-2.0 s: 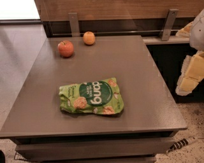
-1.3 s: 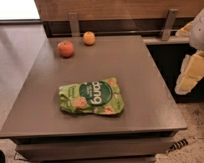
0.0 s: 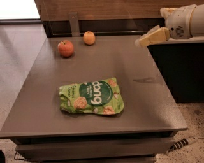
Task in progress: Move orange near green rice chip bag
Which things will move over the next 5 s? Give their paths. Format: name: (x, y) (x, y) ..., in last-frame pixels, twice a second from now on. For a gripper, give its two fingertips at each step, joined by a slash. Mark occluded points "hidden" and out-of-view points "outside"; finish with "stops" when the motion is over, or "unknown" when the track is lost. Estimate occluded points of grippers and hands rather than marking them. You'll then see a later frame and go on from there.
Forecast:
robot gripper with yellow fingers: (137, 43)/(161, 11) (132, 37)/(159, 6) (128, 32)/(155, 4) (119, 28)/(144, 3) (107, 29)/(131, 7) (96, 32)/(119, 11) (88, 35)/(110, 16) (83, 38)/(104, 20) (78, 41)/(98, 25) (80, 43)/(96, 31) (81, 41)/(85, 36)

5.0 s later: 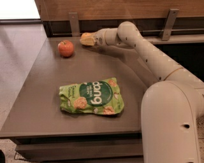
orange: (87, 39) (86, 39) (86, 39) (89, 36) (96, 30) (105, 28) (114, 34) (122, 47) (127, 58) (131, 68) (131, 74)
robot gripper with yellow fingers: (81, 41)/(85, 36) (81, 41)/(84, 36) (80, 41)/(84, 36) (84, 38)/(87, 32) (90, 33)/(94, 27) (97, 31)/(103, 24) (106, 38)/(113, 30) (114, 50)/(122, 42) (119, 60)/(127, 52) (123, 70)/(132, 62) (123, 77)/(132, 68)

